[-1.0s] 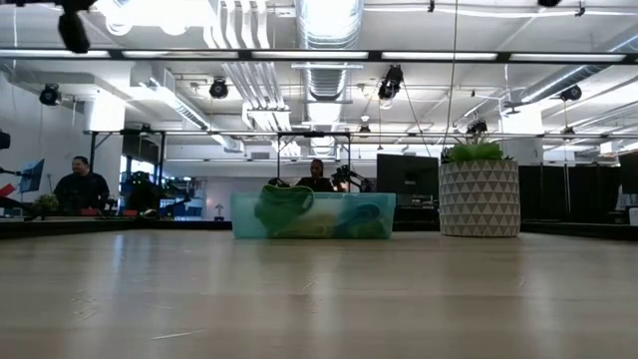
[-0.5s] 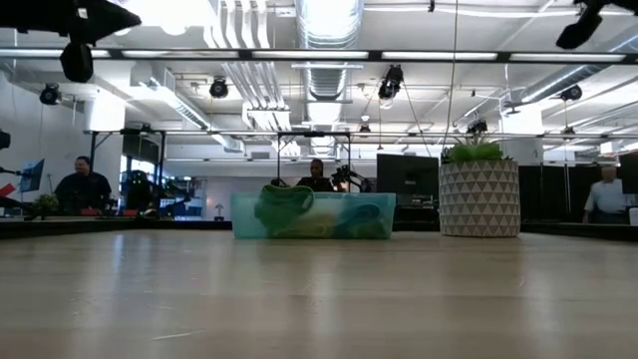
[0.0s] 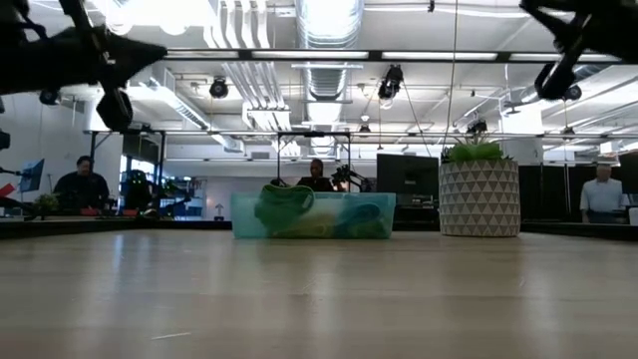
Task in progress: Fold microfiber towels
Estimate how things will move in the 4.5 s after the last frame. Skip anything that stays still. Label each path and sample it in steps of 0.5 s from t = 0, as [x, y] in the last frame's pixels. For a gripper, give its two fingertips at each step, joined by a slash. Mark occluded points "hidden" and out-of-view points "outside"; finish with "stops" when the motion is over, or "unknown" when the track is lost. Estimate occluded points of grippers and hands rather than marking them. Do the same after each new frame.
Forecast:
robot's left gripper: [173, 60]/[173, 60] [176, 103]/[176, 103] [178, 116]/[178, 116] [179, 126]/[179, 126] stops
robot's right gripper: [515, 3]/[514, 3] [504, 90]/[504, 90] [501, 105]/[501, 105] stops

